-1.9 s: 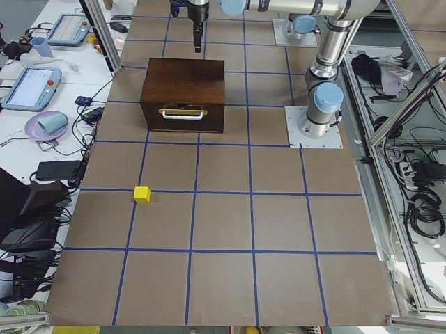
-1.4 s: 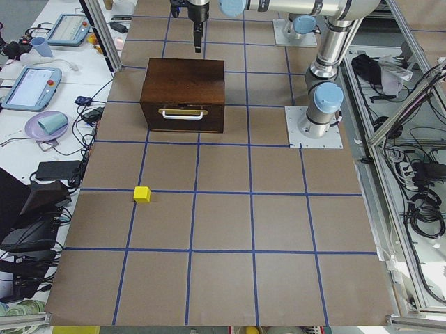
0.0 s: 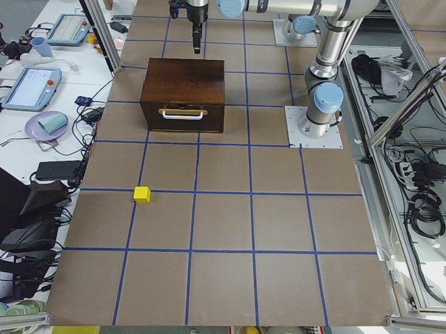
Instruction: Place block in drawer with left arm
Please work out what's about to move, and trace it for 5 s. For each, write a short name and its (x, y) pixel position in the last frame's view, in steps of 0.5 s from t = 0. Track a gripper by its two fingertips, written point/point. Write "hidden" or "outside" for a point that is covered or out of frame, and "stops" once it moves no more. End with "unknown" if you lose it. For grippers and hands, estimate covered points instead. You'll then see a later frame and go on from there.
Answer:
robot's left gripper: (197, 54)/(198, 40) (188, 66)/(188, 52) (179, 93)/(181, 77) (170, 114)/(173, 97) (170, 128)/(172, 109) (176, 132)/(178, 113) (179, 133)/(181, 114) (180, 135)/(181, 116) (179, 136)/(180, 118) (179, 140)/(180, 121) (177, 145)/(178, 125)

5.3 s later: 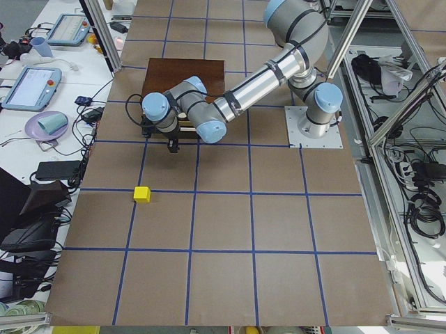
wooden drawer with white handle: (183, 111) (183, 113) (183, 115) (183, 117) (183, 119) (183, 121) (183, 123) stops
robot's left gripper: (177, 148)/(178, 129) (178, 150)/(178, 131) (178, 153)/(179, 133) (179, 156)/(179, 137) (179, 157)/(180, 137) (178, 160)/(179, 140) (179, 164)/(180, 144) (179, 165)/(180, 145) (178, 165)/(180, 145) (177, 165)/(179, 145) (174, 162)/(175, 142)

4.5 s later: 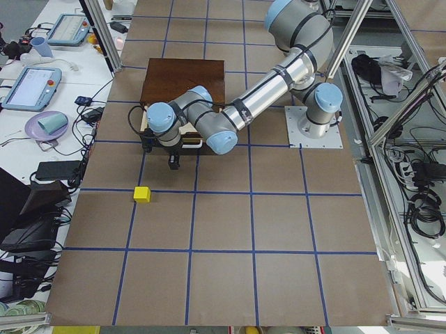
robot's left gripper: (178, 165)/(179, 145) (174, 162)/(175, 142) (161, 170)/(163, 149) (144, 183)/(147, 161) (138, 195)/(141, 175) (138, 200)/(143, 180) (139, 202)/(145, 183) (139, 203)/(145, 185) (141, 200)/(144, 189) (140, 200)/(143, 189) (140, 196)/(144, 185)

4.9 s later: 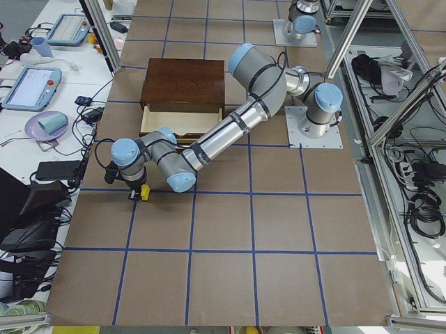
yellow block: (141, 192) (152, 177) (162, 162) (170, 144) (177, 125) (179, 120) (180, 121) (180, 122) (180, 124) stops
robot's left gripper: (140, 198)/(143, 187) (146, 187)/(149, 175) (160, 168)/(163, 157) (172, 154)/(174, 143) (178, 129)/(179, 119) (181, 124)/(181, 113) (182, 125)/(182, 115) (182, 128)/(182, 118) (180, 129)/(180, 116) (181, 120)/(182, 103) (194, 101)/(194, 83)

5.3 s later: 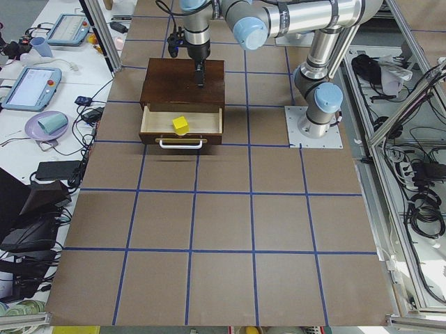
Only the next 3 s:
robot's left gripper: (201, 87)/(202, 70) (211, 68)/(211, 52) (213, 62)/(213, 46) (212, 54)/(211, 39) (209, 53)/(208, 39) stops

